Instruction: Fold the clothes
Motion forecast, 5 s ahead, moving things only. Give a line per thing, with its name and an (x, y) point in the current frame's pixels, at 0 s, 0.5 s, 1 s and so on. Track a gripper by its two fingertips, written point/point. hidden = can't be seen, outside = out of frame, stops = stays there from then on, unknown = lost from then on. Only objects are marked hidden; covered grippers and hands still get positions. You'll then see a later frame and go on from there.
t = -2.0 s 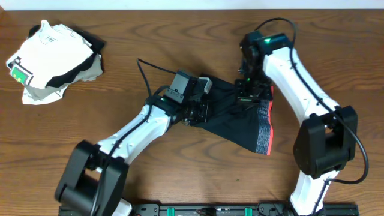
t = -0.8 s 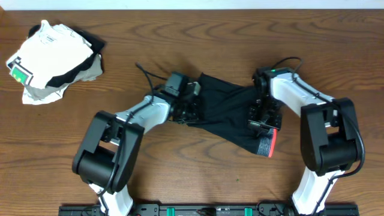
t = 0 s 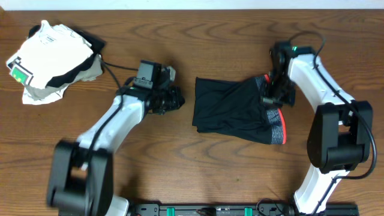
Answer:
robot's left gripper: (184, 100)/(185, 100) (211, 91)/(211, 91) (213, 92)/(213, 92) (211, 98)/(211, 98) (192, 93)/(193, 93) (183, 88)/(184, 88) (214, 100)/(214, 100) (220, 115)/(221, 115) (205, 117)/(205, 117) (196, 114)/(197, 114) (189, 103)/(202, 101)
robot's right gripper: (267, 106)/(267, 106) (256, 79)/(256, 79) (251, 76)/(251, 76) (251, 90)/(251, 90) (267, 94)/(267, 94) (279, 95)/(279, 95) (274, 96)/(274, 96) (253, 118)/(254, 118) (264, 122)/(265, 122) (277, 128)/(277, 128) (286, 98)/(298, 103)

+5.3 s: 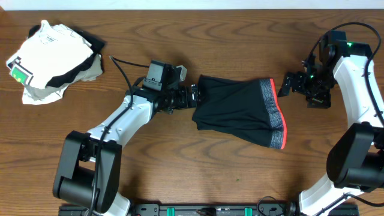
black shorts with red-trimmed waistband: (241, 110) (243, 111) (246, 112) (254, 114) (246, 107) (207, 81) (164, 49) (119, 27) (78, 27) (57, 28) (52, 31)
robot's left gripper: (183, 101)/(205, 97) (188, 100)/(207, 96) (204, 102)/(221, 98) (221, 113)/(222, 113) (214, 105)/(215, 105) (179, 59)/(179, 59) (132, 34)/(132, 34) (90, 1)/(90, 1) (36, 10)/(36, 10) (20, 22)/(20, 22) (6, 36)/(6, 35)
robot's right gripper: (279, 95)/(307, 105) (279, 94)/(307, 105) (279, 94)/(307, 104) (279, 94)/(306, 104) (276, 103)/(302, 113) (275, 105)/(302, 115) (275, 111)/(302, 121) (275, 116)/(302, 126) stops

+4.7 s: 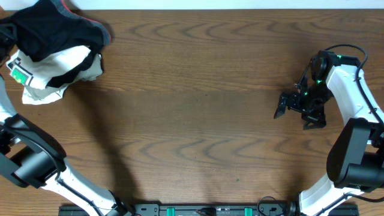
black shorts with red-trimmed waistband: (55, 29) (51, 33) (48, 38) (47, 42) (48, 43) (48, 44) stops
robot's left gripper: (12, 28)/(12, 28) (8, 42)/(8, 41) outside outside outside/(1, 37) (13, 24)/(24, 12) (27, 50)/(38, 38) (21, 34)/(33, 22) (41, 47)/(53, 36) (48, 47)/(60, 37) (33, 21)/(53, 3)
robot's right gripper: (275, 117)/(302, 128) (275, 118)/(302, 128) (275, 118)/(302, 128) (275, 118)/(303, 128) (275, 117)/(302, 128) (271, 117)/(298, 126) (271, 116)/(298, 125) (271, 114)/(298, 124) (271, 113)/(298, 123) (271, 112)/(298, 122) (271, 109)/(298, 120)

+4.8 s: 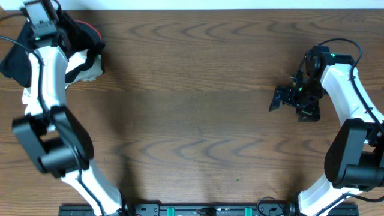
robot's left gripper: (49, 33)/(67, 18) (39, 38)/(61, 19) (65, 76)/(95, 69) (100, 145)/(135, 156) (107, 141)/(145, 152) stops
robot's right gripper: (270, 110)/(297, 120) (277, 104)/(307, 115) (290, 127)/(324, 134) (302, 158)/(340, 159) (307, 163)/(348, 165) (310, 164)/(351, 167) (311, 164)/(352, 167) (308, 141)/(348, 145) (285, 123)/(320, 119) (279, 118)/(312, 111) (286, 117)/(318, 118)

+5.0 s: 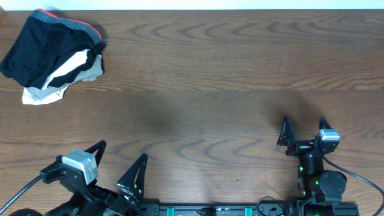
robot's left gripper: (107, 140)/(145, 152) (107, 140)/(145, 152) (107, 141)/(145, 152) (111, 143)/(147, 155) (119, 122)/(150, 133) (110, 120)/(135, 118) (105, 124)/(129, 116) (97, 126)/(124, 117) stops

